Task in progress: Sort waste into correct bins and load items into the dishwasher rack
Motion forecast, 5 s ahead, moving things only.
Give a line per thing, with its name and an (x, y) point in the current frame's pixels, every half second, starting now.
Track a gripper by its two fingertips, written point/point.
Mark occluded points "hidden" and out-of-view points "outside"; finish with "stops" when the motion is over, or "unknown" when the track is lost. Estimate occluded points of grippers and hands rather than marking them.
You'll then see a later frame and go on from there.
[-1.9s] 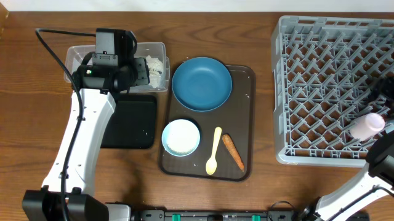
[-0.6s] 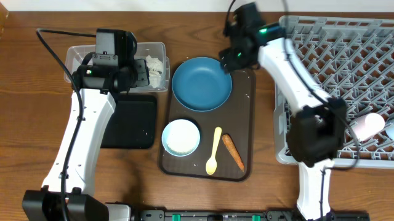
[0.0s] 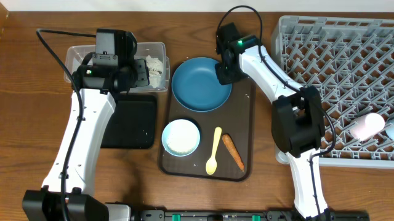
dark blue plate: (201, 85) (227, 60) (324, 14) hidden hidden hidden hidden hidden (383, 49) (359, 56) (352, 58)
robot's right gripper: (228, 79)/(229, 79) (261, 48)/(261, 48) (388, 2)/(388, 2) outside outside outside outside (389, 58)/outside (378, 39)/outside (353, 32)/(383, 33) (305, 37)/(334, 34)

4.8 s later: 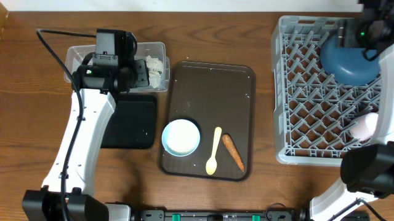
robot's left gripper: (131, 74)/(143, 72) (131, 74)/(143, 72) (131, 77)/(143, 76) (129, 80)/(142, 79) (149, 94)/(161, 94) (177, 119)/(192, 121) (191, 132)/(206, 136) (191, 137)/(206, 141) (191, 134)/(203, 137) (194, 133)/(201, 135) (195, 135)/(200, 137)
robot's right gripper: (333, 33)/(364, 32) (267, 59)/(290, 54) (219, 87)/(237, 77) (195, 112)/(210, 100) (218, 96)/(237, 88) (233, 88)/(255, 81) (235, 89)/(257, 82) (235, 89)/(257, 82) (243, 81)/(265, 76) (291, 52)/(318, 53) (301, 54)/(328, 56)

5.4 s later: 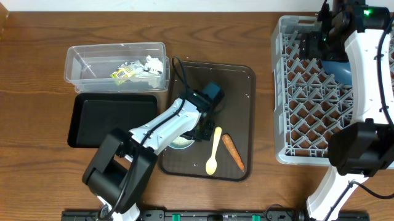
light blue bowl: (179, 131) (166, 120) (135, 106) (129, 112) (126, 103) (119, 105) (114, 104) (114, 103) (122, 100) (155, 99) (195, 82)
white rice: (179, 131) (166, 120) (136, 107) (126, 121) (126, 127) (125, 129) stops
robot's left gripper: (196, 136)/(196, 136) (184, 120)/(184, 120) (149, 99)/(149, 99) (135, 106)/(135, 105) (126, 98)/(126, 98) (110, 98)/(110, 97) (107, 95)/(107, 94) (106, 93)/(106, 93) (121, 90)/(120, 90) (166, 91)/(167, 91) (207, 84)/(208, 84)

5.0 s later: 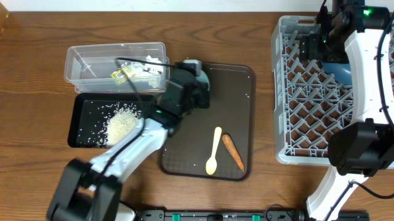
light blue bowl: (195, 82) (204, 85) (215, 84) (211, 80) (215, 82) (231, 76) (272, 37) hidden hidden (322, 76) (319, 75)
robot's left gripper: (207, 84)/(208, 84) (208, 90)/(216, 91) (180, 94)/(193, 94) (160, 102)/(174, 101) stops
robot's right gripper: (300, 57)/(328, 58) (291, 52)/(320, 54) (256, 52)/(282, 50) (222, 78)/(235, 74) (229, 83)/(231, 83) (247, 74)/(247, 74) (316, 28)/(316, 28) (357, 55)/(357, 55) (355, 63)/(355, 63) (341, 64)/(341, 64) (336, 66)/(336, 66)

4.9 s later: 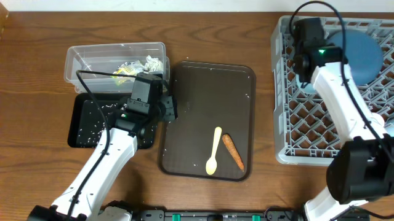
light blue bowl: (313, 76) (346, 71) (349, 71) (347, 72) (347, 72) (347, 72) (333, 77) (321, 82) hidden hidden hidden
robot's left gripper: (160, 103)/(175, 101) (160, 103)/(175, 101) (160, 103)/(175, 101) (160, 103)/(175, 101) (160, 103)/(175, 101) (160, 103)/(174, 102) (160, 104)/(174, 102) (160, 104)/(174, 102) (158, 104)/(176, 102) (156, 118)/(175, 116) (174, 131)/(194, 133)
robot's right gripper: (332, 65)/(332, 65) (352, 60)/(352, 60) (352, 62)/(352, 62) (352, 63)/(352, 63) (358, 61)/(358, 61) (349, 63)/(349, 63) (331, 65)/(334, 63) (309, 71)/(318, 65) (277, 68)/(301, 62) (251, 93)/(272, 85) (240, 98)/(261, 88)

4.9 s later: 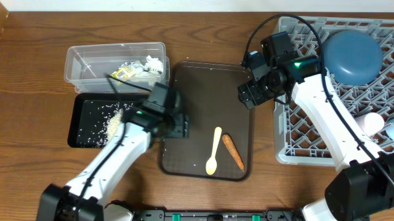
yellow spoon: (214, 152) (214, 152) (214, 152) (214, 152) (214, 152) (213, 152) (210, 146) (209, 135) (215, 125) (224, 116) (224, 114)
robot's left gripper: (167, 127)/(187, 127) (186, 139)/(206, 146) (187, 135)/(206, 142) (137, 121)/(159, 116) (111, 123)/(131, 114) stops
robot's right gripper: (240, 98)/(261, 88) (244, 100)/(267, 91) (244, 104)/(268, 95) (219, 122)/(241, 110) (201, 162)/(220, 151) (205, 166)/(219, 159) (209, 157)/(214, 154) (208, 148)/(208, 148) (220, 134)/(220, 134) (230, 124)/(230, 124) (220, 116)/(230, 110)

